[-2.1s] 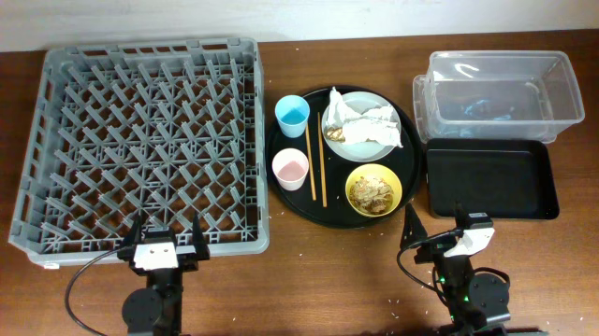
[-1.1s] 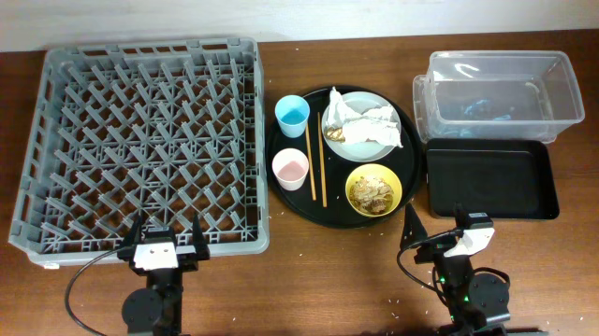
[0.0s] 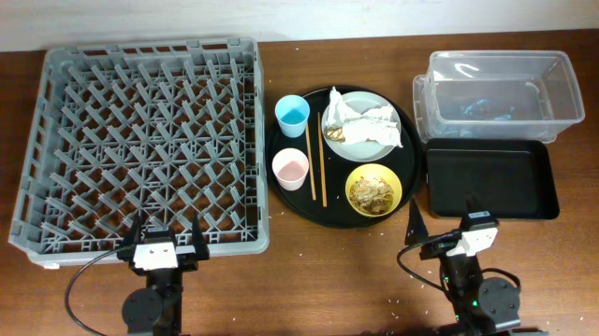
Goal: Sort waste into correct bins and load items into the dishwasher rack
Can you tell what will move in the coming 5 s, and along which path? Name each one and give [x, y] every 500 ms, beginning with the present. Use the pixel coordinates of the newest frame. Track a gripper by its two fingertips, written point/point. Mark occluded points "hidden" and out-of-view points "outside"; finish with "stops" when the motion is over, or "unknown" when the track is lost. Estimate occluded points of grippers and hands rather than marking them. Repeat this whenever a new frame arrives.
crumpled white napkin: [363, 121] [363, 121] [363, 121] [363, 121] [411, 97] [479, 66] [481, 102] stops
gold wrapper: [337, 134] [337, 134] [337, 134] [337, 134] [404, 82] [495, 15] [460, 95] stops
yellow bowl: [373, 190] [373, 190] [373, 190] [373, 190] [373, 190] [373, 190] [373, 190] [373, 190] [373, 190] [381, 189] [433, 171]
food scraps: [372, 194] [372, 194] [372, 194] [372, 194] [372, 194] [372, 194] [372, 194] [372, 194] [372, 194] [379, 195] [430, 190]
robot's left gripper: [140, 218]/[192, 213] [134, 215]/[188, 209] [130, 211]/[185, 206] [143, 228]/[195, 224] [147, 235]/[198, 232] [147, 235]/[198, 232] [147, 235]/[198, 232] [147, 235]/[198, 232] [147, 235]/[198, 232] [147, 235]/[198, 232] [152, 247]/[201, 244]
robot's right gripper: [414, 200]/[464, 192] [392, 112]/[443, 88] [365, 104]/[402, 81] [348, 136]/[376, 115] [358, 129]/[358, 129] [490, 51]/[490, 51] [445, 52]/[485, 69] [310, 129]/[348, 125] [334, 187]/[360, 188] [352, 191]/[352, 191] [452, 139]/[453, 139]

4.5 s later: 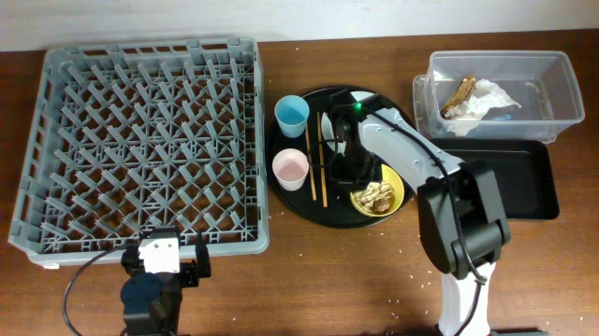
yellow bowl: [377, 190] [430, 172] [482, 153] [481, 150] [440, 156] [378, 171] [375, 175] stops
food scraps: [375, 195] [427, 190] [478, 186] [482, 186] stops
pink cup: [290, 169] [290, 169] [290, 169] [290, 169] [290, 169] [290, 169] [290, 169] [290, 169] [293, 170] [311, 151] [328, 117]
robot's left gripper: [147, 235]/[198, 232] [151, 244]/[201, 242] [155, 255]/[204, 253] [155, 255]/[204, 253] [155, 255]/[204, 253] [155, 255]/[204, 253] [155, 255]/[204, 253] [153, 258]/[201, 255] [149, 252]/[198, 248] [160, 209]/[208, 209] [213, 205]/[246, 236]
robot's right gripper: [349, 192]/[350, 192] [450, 138]/[450, 138] [484, 147]/[484, 147] [508, 144]/[508, 144] [405, 132]/[405, 132] [351, 178]/[353, 178] [319, 128]/[347, 128] [299, 164]/[319, 162] [306, 166]/[312, 165] [332, 145]/[333, 145] [352, 119]/[352, 119]

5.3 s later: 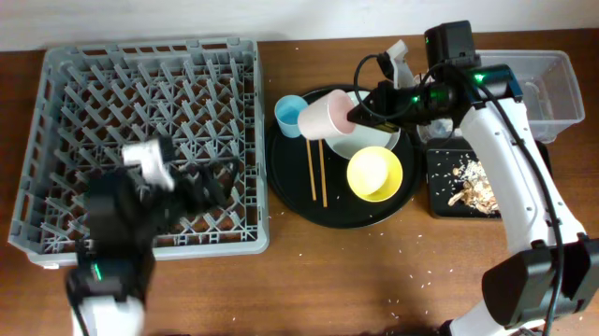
pink cup: [327, 115] [285, 118] [257, 126] [246, 125] [242, 128] [231, 142] [218, 158] [230, 181] [234, 195] stops
robot's left gripper: [204, 164]/[236, 153] [258, 145]/[260, 124] [254, 145]/[252, 121] [250, 141]/[249, 123] [249, 141]/[249, 120] [234, 118]/[237, 106] [191, 156]/[222, 147] [218, 190]/[246, 188] [214, 182]/[249, 179] [225, 129]/[260, 125] [188, 107]/[226, 98]
robot's right gripper: [349, 116]/[350, 116] [303, 113]/[303, 113] [274, 123]/[274, 123] [260, 128]/[260, 128] [261, 133]/[261, 133] [265, 129]/[276, 132] [365, 131]/[384, 139] [393, 111]/[436, 114] [393, 112]/[436, 115] [386, 109]/[425, 112] [285, 99]/[312, 103]

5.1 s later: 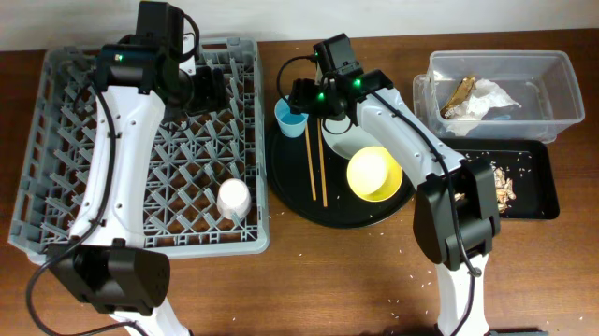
blue cup: [292, 116] [296, 115] [328, 104] [299, 103] [266, 104] [256, 104] [228, 116] [232, 141] [231, 150] stops
robot's left gripper: [188, 108]/[226, 99] [188, 109]/[225, 100] [252, 107]/[283, 107] [288, 120]/[290, 119] [271, 112]/[270, 110] [253, 111]/[257, 108] [217, 127]/[245, 128] [215, 142]/[247, 141] [210, 126]/[240, 126] [214, 145]/[233, 142] [222, 147]/[241, 144]
robot's right gripper: [291, 101]/[317, 105] [311, 116]/[312, 116] [359, 105]/[359, 105] [292, 99]/[292, 99] [279, 107]/[280, 107] [277, 101]/[296, 102] [330, 105]/[356, 113] [333, 110]/[361, 118] [334, 112]/[365, 118] stops

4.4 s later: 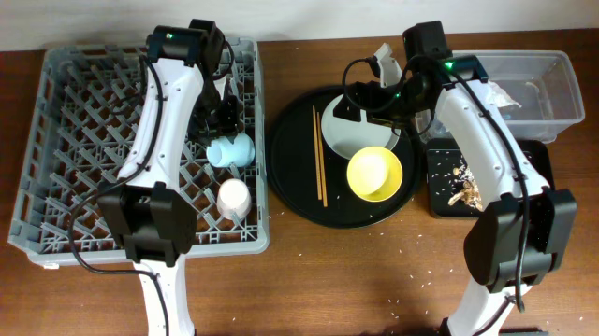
yellow bowl: [374, 175] [374, 175] [374, 175] [374, 175] [374, 175] [369, 172] [355, 164] [342, 168] [287, 113] [210, 38] [212, 63]
robot's left gripper: [214, 144]/[234, 142] [220, 147]/[240, 144] [220, 147]/[239, 143] [239, 127]/[257, 122] [292, 120]/[316, 121] [343, 161]/[359, 165] [335, 164]/[335, 164] [303, 166]/[319, 170] [297, 126]/[297, 126] [186, 52]/[186, 52] [205, 63]/[205, 63]
robot's right gripper: [335, 113]/[366, 119] [335, 113]/[367, 119] [336, 113]/[368, 119] [336, 115]/[368, 120] [455, 97]/[493, 119] [465, 107]/[507, 129] [465, 107]/[507, 129] [421, 112]/[464, 126] [422, 113]/[466, 126] [432, 114]/[477, 126] [432, 113]/[478, 126]

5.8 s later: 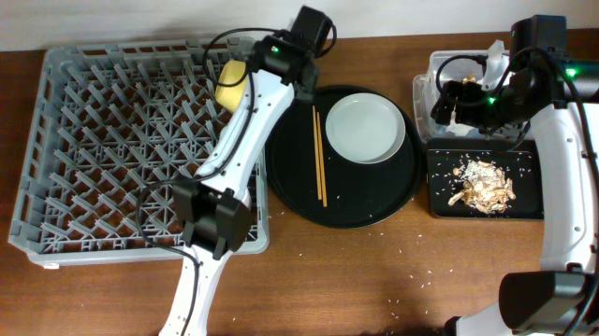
light grey plate: [366, 128] [366, 128] [366, 128] [358, 122] [346, 113] hidden [177, 75] [186, 82] stops
robot's left gripper: [276, 79]/[305, 87] [331, 129]/[348, 131] [325, 132]/[336, 132] [335, 136]/[335, 136] [219, 47]/[219, 47] [134, 48]/[134, 48] [160, 52]/[187, 62] [297, 111]/[316, 117] [304, 151]/[314, 154] [303, 148]/[321, 154] [314, 155]/[314, 155]

